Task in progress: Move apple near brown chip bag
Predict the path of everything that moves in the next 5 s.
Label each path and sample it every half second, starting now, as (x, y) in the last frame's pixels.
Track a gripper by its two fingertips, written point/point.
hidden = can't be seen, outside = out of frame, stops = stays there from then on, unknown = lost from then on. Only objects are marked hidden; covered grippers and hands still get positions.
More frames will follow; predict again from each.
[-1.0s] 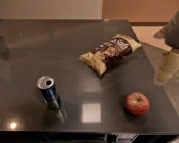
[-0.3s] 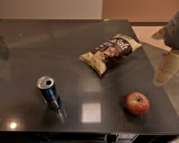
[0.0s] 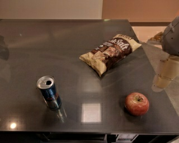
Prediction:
red apple: (137, 104) (137, 104) (137, 104) (137, 104) (137, 104) (137, 104) (138, 104) (135, 90) (131, 79) (126, 74) (122, 70)
robot gripper: (147, 42)/(156, 90) (139, 55)/(155, 105) (132, 69)/(156, 121) (130, 76)/(156, 128) (127, 83)/(156, 135) (129, 90)/(149, 128) (131, 93)/(143, 118) (129, 81)/(137, 103) (126, 71)/(131, 91) (122, 67)/(125, 85) (119, 64)/(120, 81)

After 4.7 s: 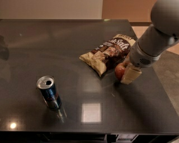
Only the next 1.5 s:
red apple: (124, 72) (121, 70) stops
robot gripper: (121, 65)/(123, 83) (118, 63)/(119, 80) (117, 61)/(118, 80) (117, 58)/(118, 82)

